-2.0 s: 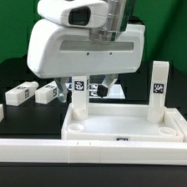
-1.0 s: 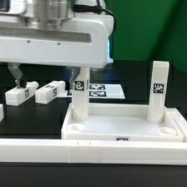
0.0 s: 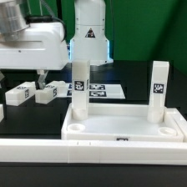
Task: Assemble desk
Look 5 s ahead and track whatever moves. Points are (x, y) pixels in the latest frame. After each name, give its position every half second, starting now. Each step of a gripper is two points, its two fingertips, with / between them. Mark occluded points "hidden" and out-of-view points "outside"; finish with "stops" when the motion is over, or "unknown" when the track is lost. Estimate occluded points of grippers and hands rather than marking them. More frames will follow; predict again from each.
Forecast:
white table leg: (50, 92) (50, 92) (50, 92) (50, 92) (50, 92) (50, 92) (50, 92) (50, 92) (51, 92) (54, 92) (54, 88)
gripper: (8, 88)/(37, 89) (14, 90)/(40, 92) (18, 89)/(41, 90) (24, 88)/(46, 88) (30, 89)/(52, 88) (34, 89)/(55, 90) (34, 89)/(55, 91) (35, 91)/(56, 93) (40, 92)/(61, 94) (45, 92)/(54, 93) (42, 90)/(51, 90)

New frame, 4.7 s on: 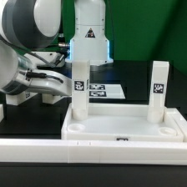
white table leg: (55, 92) (53, 85) (51, 79) (44, 78) (38, 80) (44, 75) (50, 70) (55, 70) (87, 76) (101, 79) (146, 82)
gripper: (45, 92)/(54, 93) (39, 83)/(49, 83) (38, 77)/(49, 76) (30, 70)/(42, 69) (25, 67)/(37, 66) (26, 55)/(40, 54) (35, 53)/(50, 53) (47, 45)/(64, 45) (83, 51)/(101, 51) (94, 53)/(112, 52) (148, 55)/(167, 54)

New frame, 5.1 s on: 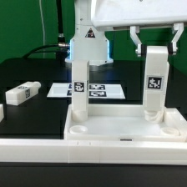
white table leg: (155, 82) (162, 86) (169, 89) (173, 91) (175, 93) (179, 93) (175, 94) (175, 94) (175, 98) (175, 101) (174, 101)
gripper: (148, 55)/(167, 55) (154, 57)/(173, 56) (163, 63)/(181, 62) (166, 62)/(183, 62) (168, 66)/(185, 65) (175, 67)/outside (169, 67)/(185, 66) (168, 67)/(185, 67) (169, 71)/(185, 71) (169, 75)/(185, 75) (166, 75)/(185, 76)

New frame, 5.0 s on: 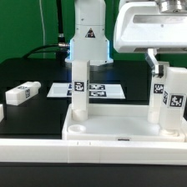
gripper: (166, 75)/(185, 76) (155, 73)/outside (153, 61)/outside (155, 69)/outside (158, 73)/outside (161, 80)/outside (168, 80)/(185, 79) (166, 79)/(184, 80) (165, 80)/(180, 81) (166, 80)/(178, 82) (155, 81)/outside

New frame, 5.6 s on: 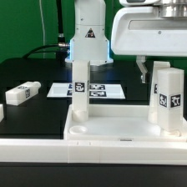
white table leg: (170, 102) (171, 102) (173, 103) (172, 103) (173, 103) (175, 103) (176, 103) (176, 103) stops
gripper: (152, 82)/outside (154, 83)/outside (164, 83)/(182, 84) (165, 83)/(183, 84) (172, 83)/outside (181, 84)/outside (170, 83)/outside (165, 84)/outside (161, 85)/outside (166, 87)/outside (171, 87)/outside

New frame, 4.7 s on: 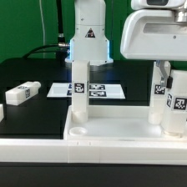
white table leg: (178, 104) (176, 104) (176, 104) (175, 104) (175, 104) (175, 104) (175, 104) (175, 104) (174, 104) (172, 104) (169, 104)
gripper: (171, 87)/outside (171, 87)/outside (169, 88)/outside (175, 87)/outside (168, 86)/outside (159, 86)/outside (160, 88)/outside (162, 88)/outside (170, 89)/(185, 89) (165, 89)/(182, 89) (164, 89)/(181, 90)

